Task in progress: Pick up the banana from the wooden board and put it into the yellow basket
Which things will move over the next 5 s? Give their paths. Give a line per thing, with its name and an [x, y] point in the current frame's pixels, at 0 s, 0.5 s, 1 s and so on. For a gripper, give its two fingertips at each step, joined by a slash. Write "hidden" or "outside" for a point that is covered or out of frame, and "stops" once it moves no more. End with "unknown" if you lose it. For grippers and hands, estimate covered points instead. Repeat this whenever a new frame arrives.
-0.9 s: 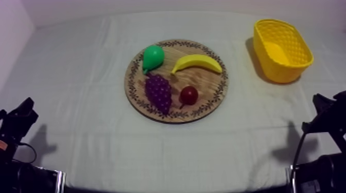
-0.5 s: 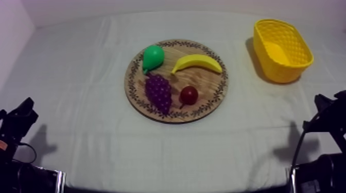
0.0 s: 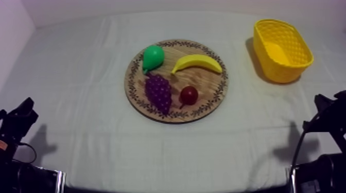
robot's right gripper: [317, 98]/[317, 98] [317, 98]/[317, 98] [317, 98]/[317, 98] [330, 77]/[330, 76] [322, 22]/[322, 22] [271, 1]/[271, 1] [227, 19]/[228, 18] [212, 46]/[216, 24] [210, 57]/[214, 30] [206, 60]/[209, 36] [203, 67]/[207, 47]

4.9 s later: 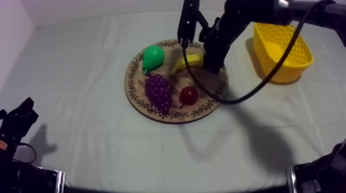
yellow toy banana: [197, 63] [197, 63] [197, 63] [198, 55] [209, 29] [255, 4] [293, 19] [285, 52] [280, 54] stops
robot's right gripper: [204, 68]/[207, 48] [201, 71]/[204, 52] [200, 68]/[202, 56] [200, 65]/[201, 55] [212, 33]/[215, 22] [257, 10]/[262, 1] [294, 25]/[300, 18] [294, 39]/[300, 33] [301, 29]/[303, 28] [320, 21]/[320, 21] [321, 63]/[321, 63]

